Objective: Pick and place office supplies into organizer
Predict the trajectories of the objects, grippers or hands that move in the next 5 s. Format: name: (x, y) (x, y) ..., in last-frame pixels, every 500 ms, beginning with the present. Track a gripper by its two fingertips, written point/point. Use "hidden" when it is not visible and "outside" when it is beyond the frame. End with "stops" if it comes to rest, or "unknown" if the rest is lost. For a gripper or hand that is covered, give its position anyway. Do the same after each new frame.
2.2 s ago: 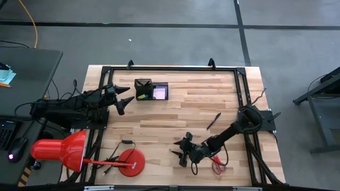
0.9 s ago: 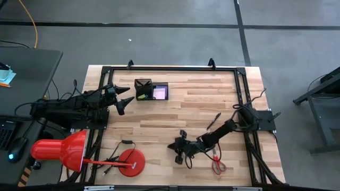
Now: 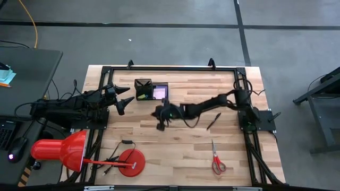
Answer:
robot's right gripper: (151, 115)/(151, 115) (148, 96)/(148, 96) (143, 95)/(143, 95) (143, 93)/(145, 91) (141, 112)/(142, 108) (156, 140)/(157, 135) (186, 135)/(187, 131) (196, 147)/(198, 144) (206, 156)/(208, 155) (213, 168)/(216, 167) (218, 170)/(221, 169)

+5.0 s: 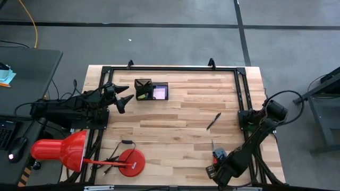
red-handled scissors: (217, 160) (217, 160) (217, 160) (218, 160) (218, 160) (216, 153) (209, 140) (192, 132) (175, 141) (173, 144) (169, 143)
robot's left gripper: (129, 87)/(134, 95) (129, 88)/(134, 95) (129, 88)/(134, 95) (129, 88)/(134, 95) (130, 88)/(134, 96) (130, 88)/(134, 96) (130, 89)/(134, 96) (130, 90)/(134, 97) (143, 111)/(141, 121) (153, 116)/(149, 127) (155, 123)/(151, 134)
robot's right gripper: (218, 170)/(221, 169) (218, 168)/(222, 166) (218, 170)/(222, 168) (218, 170)/(223, 169) (220, 169)/(221, 169) (220, 161)/(220, 161) (218, 147)/(219, 147) (200, 140)/(201, 139) (179, 152)/(179, 152) (180, 156)/(180, 156) (174, 153)/(174, 153)

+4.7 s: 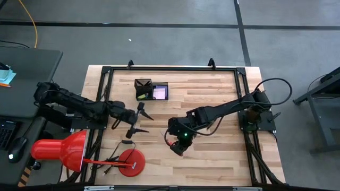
red-handled scissors: (173, 145) (167, 142) (165, 139) (168, 140) (168, 141) (168, 141) stops
robot's left gripper: (154, 121)/(149, 132) (155, 124)/(152, 136) (160, 123)/(157, 133) (159, 126)/(158, 131) (158, 129)/(157, 131) (158, 127)/(157, 130) (157, 130)/(157, 130) (156, 133)/(156, 133) (156, 134)/(156, 134) stops
robot's right gripper: (179, 155)/(179, 154) (172, 151)/(173, 150) (170, 148)/(171, 148) (173, 148)/(174, 147) (173, 147)/(174, 147) (173, 148)/(173, 148) (173, 148)/(174, 148) (172, 147)/(174, 145) (171, 151)/(173, 147) (170, 150)/(171, 147) (168, 146)/(170, 141)

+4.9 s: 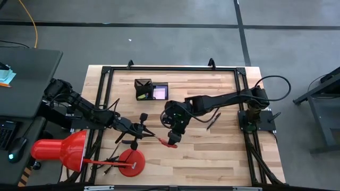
red-handled scissors: (166, 143) (166, 141) (167, 140) (168, 140) (169, 140) (169, 140) (169, 140) (169, 139) (169, 139) (169, 139) (171, 136)
robot's left gripper: (155, 135)/(155, 135) (155, 136)/(155, 136) (155, 136)/(155, 136) (155, 136)/(155, 136) (155, 136)/(155, 136) (155, 136)/(155, 136) (155, 136)/(155, 136) (155, 136)/(155, 136) (155, 136)/(155, 136) (155, 135)/(155, 135) (152, 123)/(152, 127)
robot's right gripper: (168, 147)/(170, 143) (168, 141)/(169, 137) (171, 130)/(172, 125) (187, 129)/(189, 123) (192, 144)/(193, 139) (183, 145)/(185, 138) (178, 145)/(180, 138) (177, 145)/(178, 139) (177, 142)/(177, 142) (177, 141)/(177, 141) (177, 139)/(177, 138)

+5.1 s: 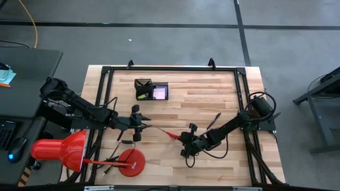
red-handled scissors: (171, 135) (170, 118) (169, 102) (163, 88) (159, 81) (155, 79) (151, 75) (149, 74) (147, 78) (145, 82) (145, 84)
robot's left gripper: (151, 121)/(152, 125) (146, 115)/(147, 125) (141, 112)/(143, 121) (136, 111)/(138, 120) (134, 114)/(136, 123) stops
robot's right gripper: (178, 138)/(178, 138) (182, 127)/(182, 127) (179, 101)/(179, 101) (175, 83)/(175, 83) (171, 75)/(171, 75) (162, 72)/(162, 72) (158, 68)/(157, 68) (155, 66)/(154, 66) (152, 70)/(151, 70) (150, 72)/(149, 72) (148, 74)/(145, 74)

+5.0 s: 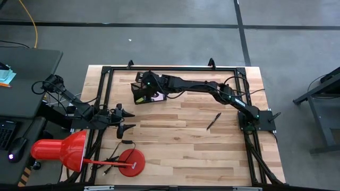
robot's left gripper: (135, 117)/(135, 125) (135, 117)/(135, 125) (135, 116)/(136, 125) (135, 118)/(136, 126) (135, 116)/(136, 124) (135, 112)/(137, 120) (133, 103)/(135, 111) (131, 99)/(135, 106) (135, 99)/(138, 107) stops
robot's right gripper: (148, 74)/(145, 74) (143, 70)/(140, 64) (161, 69)/(162, 62) (167, 110)/(170, 102) (155, 181)/(153, 170) (163, 167)/(162, 158) (197, 124)/(201, 119) (205, 121)/(208, 116) (205, 124)/(208, 119) (211, 117)/(212, 115) (213, 118)/(213, 118)

